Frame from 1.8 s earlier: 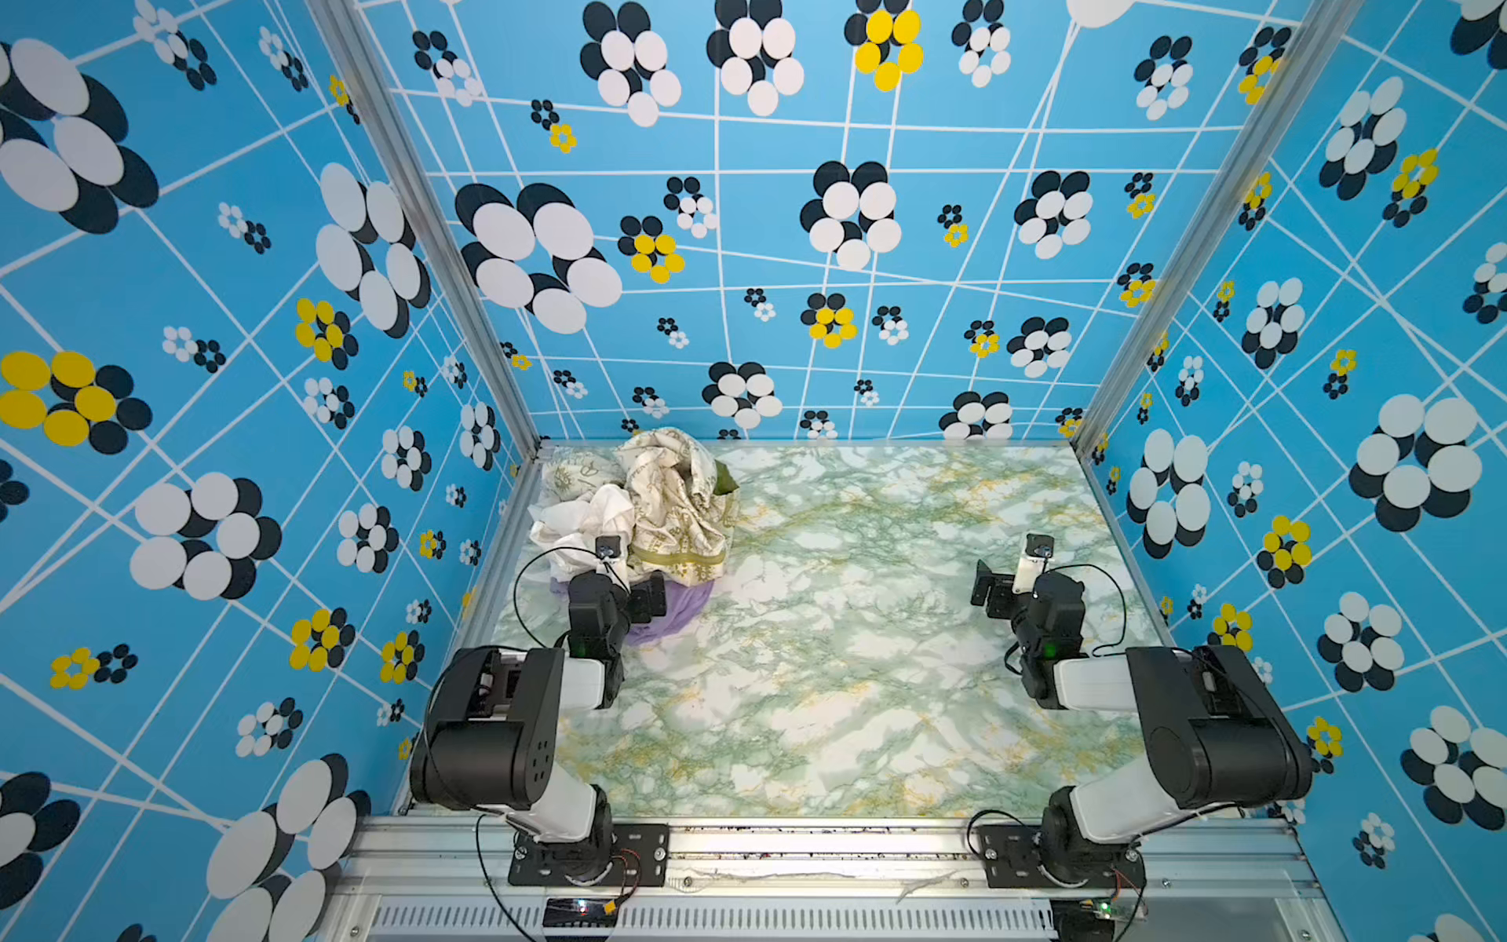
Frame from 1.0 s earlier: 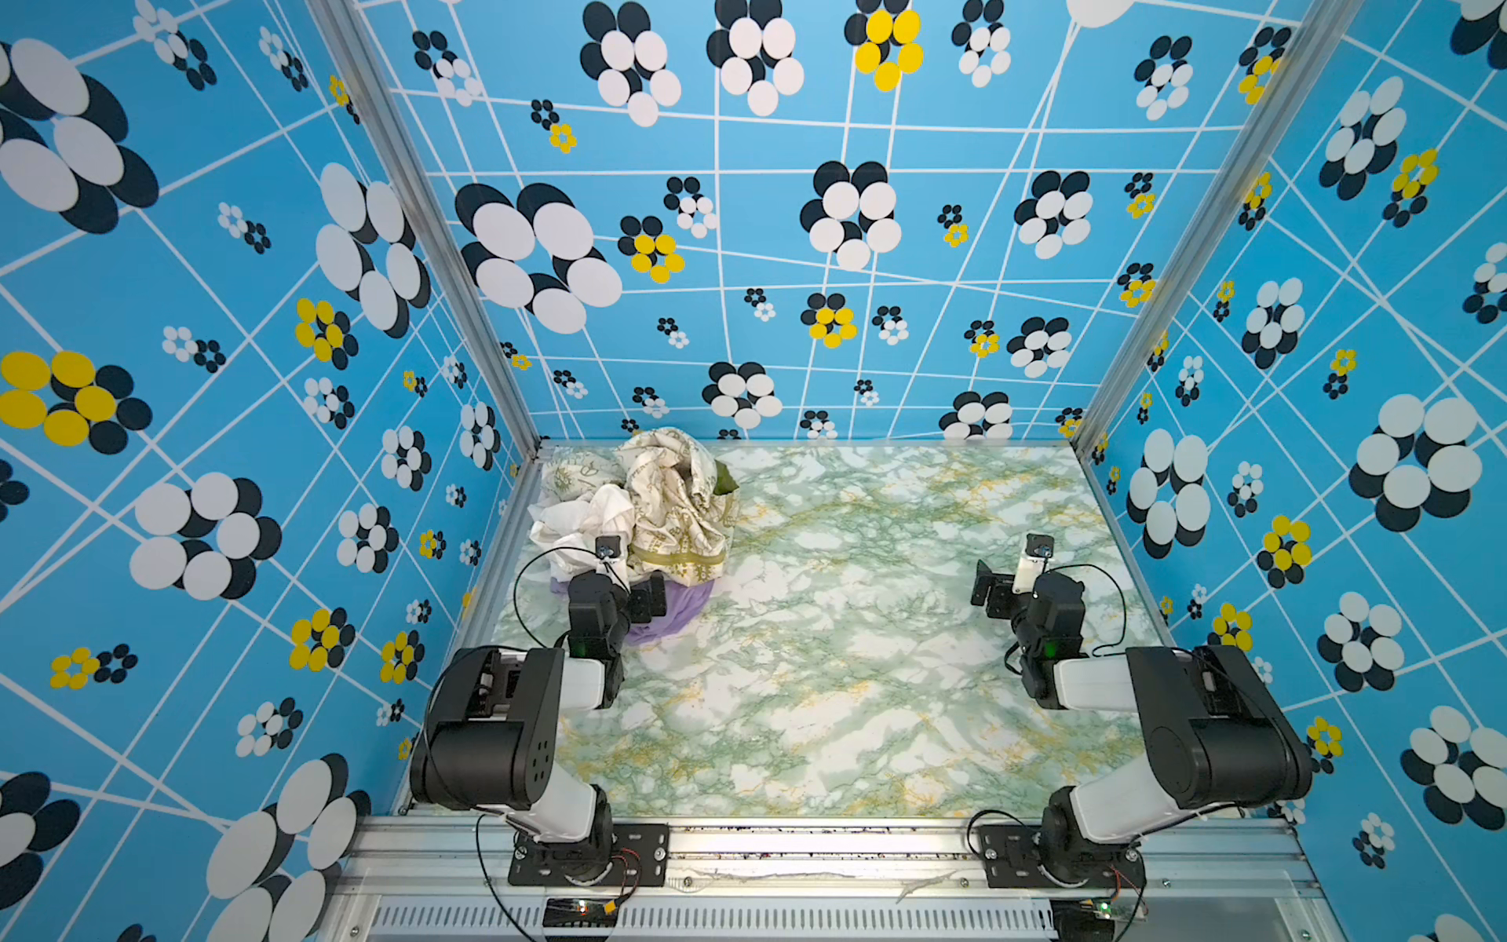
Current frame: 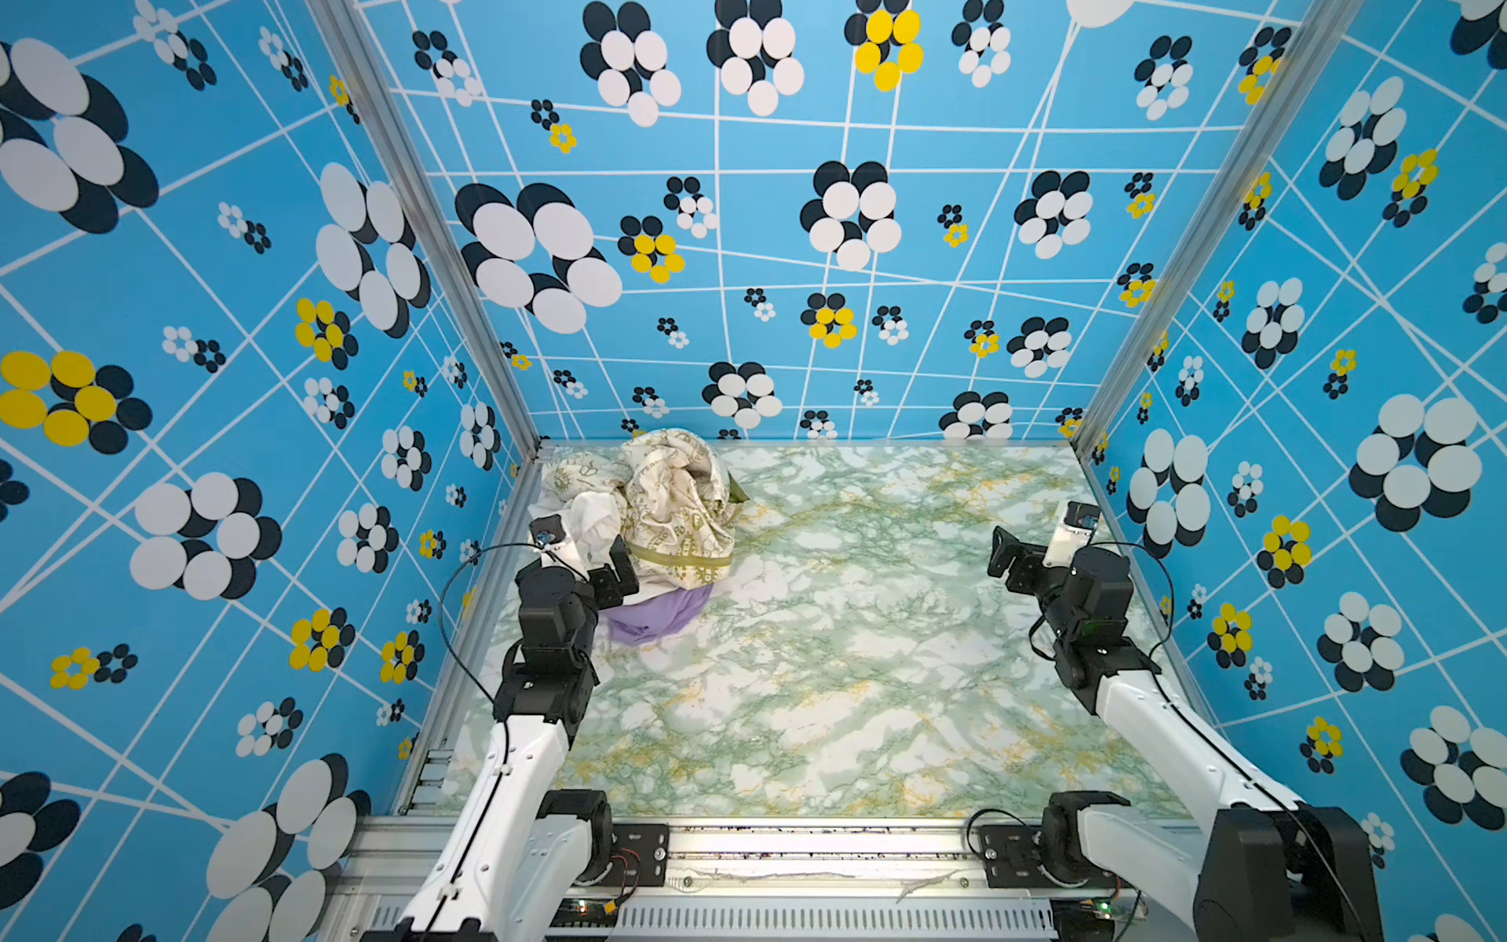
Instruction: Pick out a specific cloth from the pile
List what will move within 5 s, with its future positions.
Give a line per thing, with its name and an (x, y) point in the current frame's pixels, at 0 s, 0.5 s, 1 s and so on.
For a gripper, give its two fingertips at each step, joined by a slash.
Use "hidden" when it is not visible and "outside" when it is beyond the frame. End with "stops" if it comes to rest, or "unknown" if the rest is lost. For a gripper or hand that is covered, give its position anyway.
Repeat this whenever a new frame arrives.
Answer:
purple cloth: (650, 596) (650, 596) (650, 596) (650, 596) (651, 596) (654, 590) (643, 576) (632, 553) (620, 518) (640, 505) (715, 558)
white cloth: (586, 539) (586, 539) (586, 539) (586, 539) (585, 536) (582, 514) (582, 493) (582, 480) hidden hidden (580, 537)
cream and green patterned cloth: (662, 502) (662, 502) (662, 502) (662, 502) (663, 502) (670, 497) (690, 494) (704, 497) (706, 511) (706, 521) (704, 523)
left gripper: (568, 544)/(619, 542) (593, 596)/(638, 601) (611, 611)/(651, 618) (623, 609)/(655, 616) (631, 601)/(651, 606) (630, 564)/(642, 569) (618, 516)/(629, 521) (601, 465)/(613, 470) (583, 406)/(595, 410) (625, 381)/(637, 386) (749, 460)/(761, 464)
right gripper: (996, 528)/(1048, 535) (962, 534)/(1011, 541) (928, 554)/(975, 555) (909, 569)/(956, 567) stops

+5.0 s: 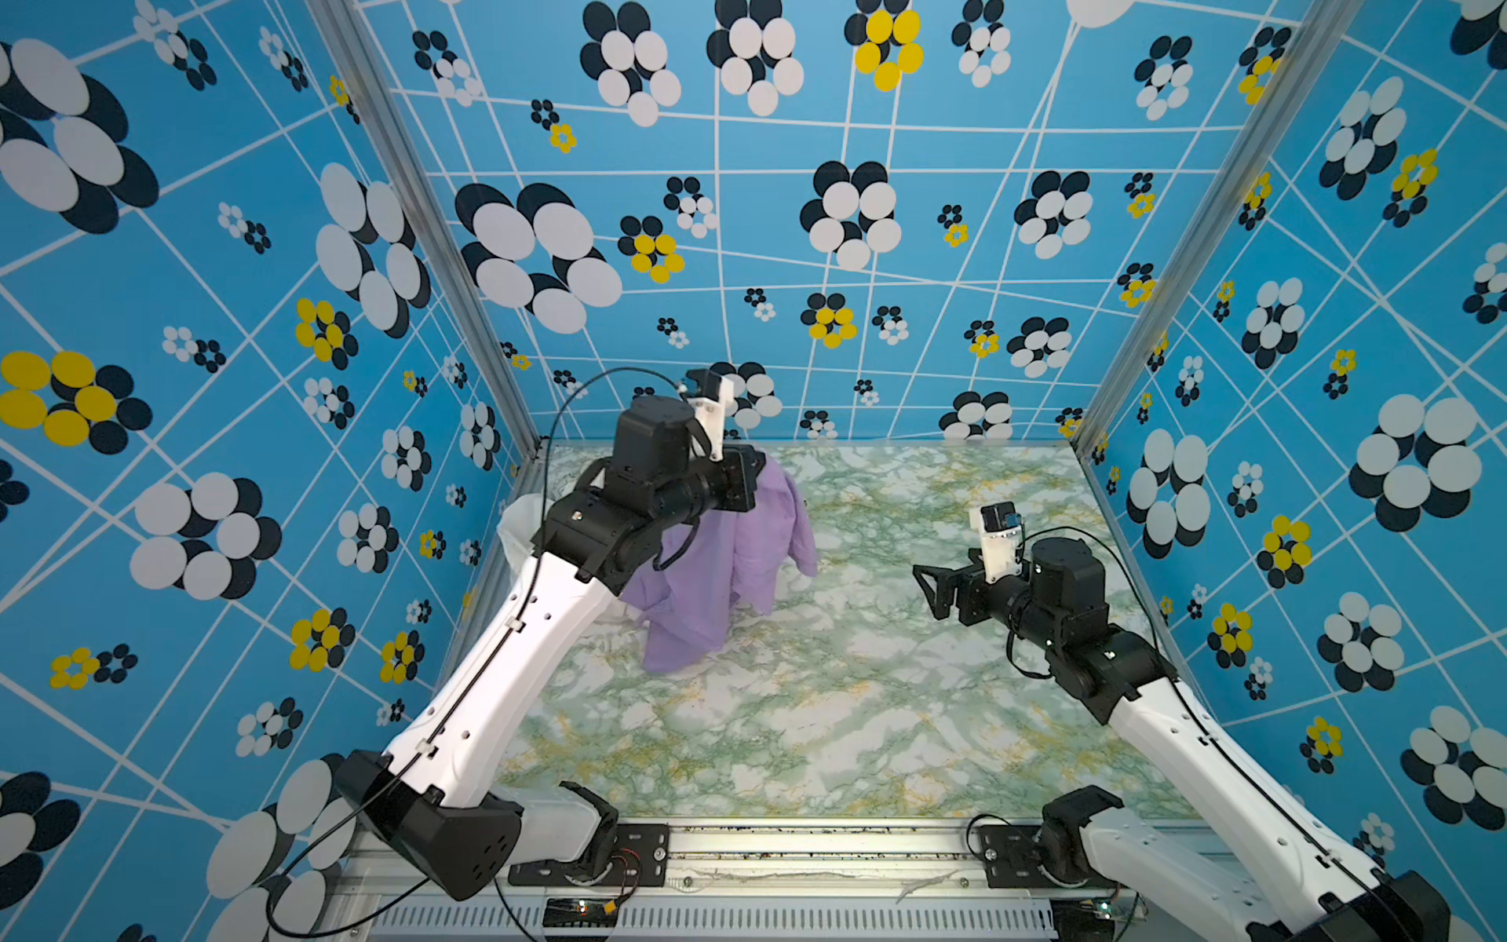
purple cloth: (713, 556) (736, 590) (759, 624) (761, 626) (761, 626) (758, 626) (761, 612) (811, 573) (897, 505) (963, 454) (990, 485)
left gripper: (749, 457)/(761, 462) (745, 500)/(774, 501) (742, 543)/(788, 541) (695, 561)/(741, 557) (651, 575)/(696, 570) stops
right gripper: (914, 568)/(961, 565) (903, 577)/(949, 572) (893, 586)/(938, 579) (823, 628)/(856, 609) (759, 665)/(778, 638) (764, 651)/(773, 642) (792, 596)/(801, 589) (854, 534)/(863, 527) (933, 465)/(942, 459) (998, 411)/(1007, 407) (1011, 458)/(1020, 452)

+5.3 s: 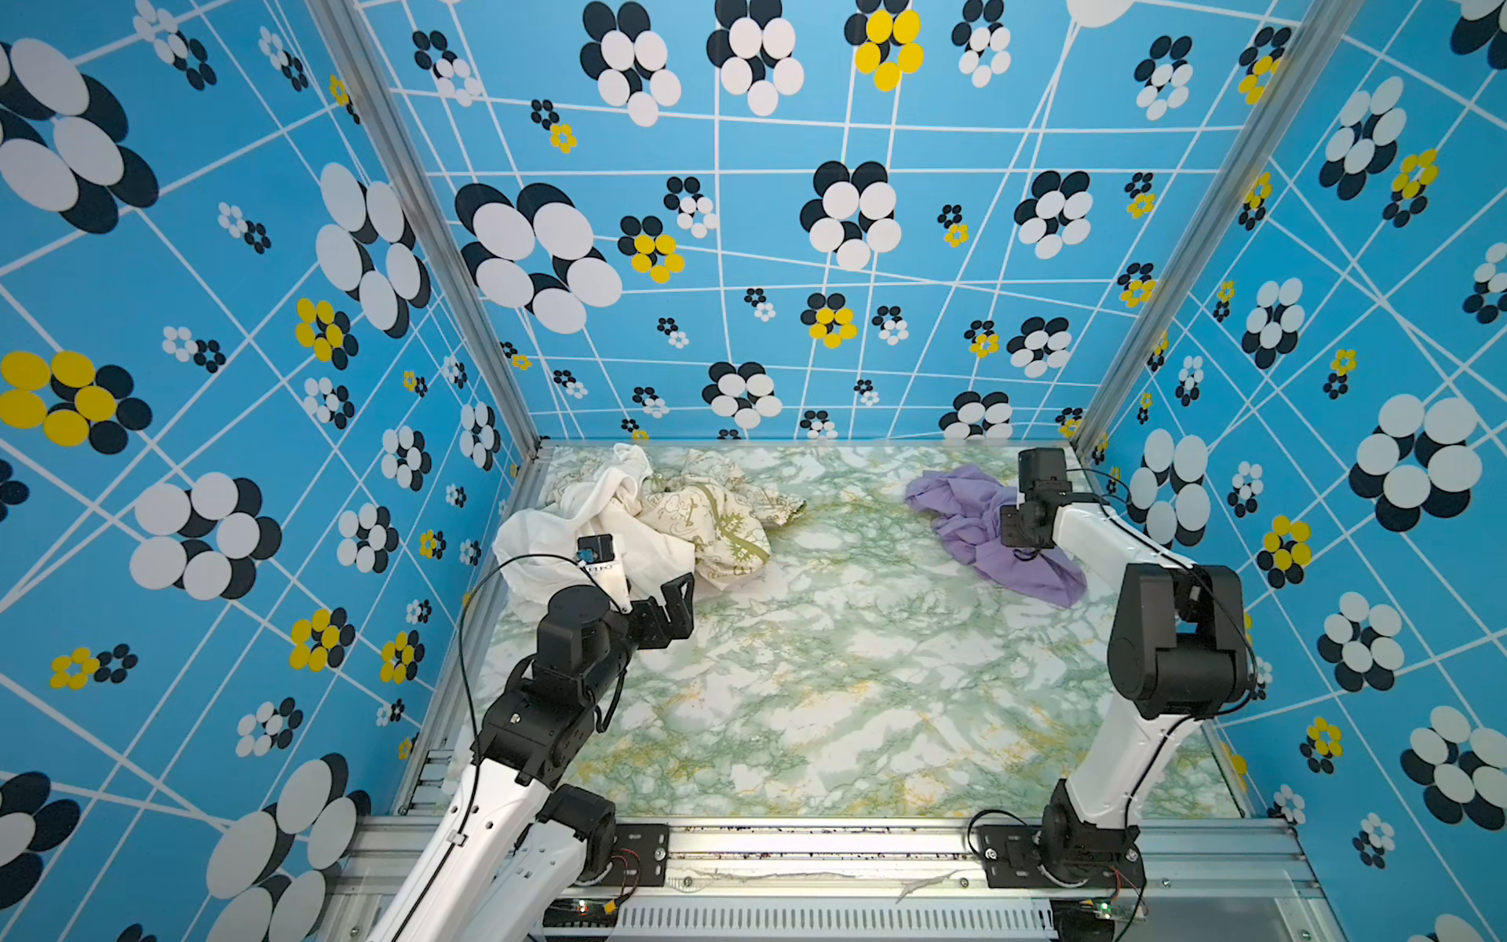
left gripper: (645, 577)/(695, 575) (645, 579)/(695, 577) (645, 579)/(695, 577) (645, 579)/(694, 577) (641, 579)/(690, 576) (627, 573)/(675, 568) (585, 555)/(636, 550) (593, 562)/(643, 558) (604, 569)/(653, 567) stops
right gripper: (1001, 523)/(1010, 516) (996, 526)/(1005, 498) (992, 491)/(1004, 461) (985, 517)/(996, 491) (989, 518)/(1001, 494) (1004, 485)/(1018, 455) (1019, 520)/(1063, 525) (1005, 556)/(1051, 564) (991, 583)/(1035, 592) (985, 561)/(1030, 570) (972, 568)/(1020, 570)

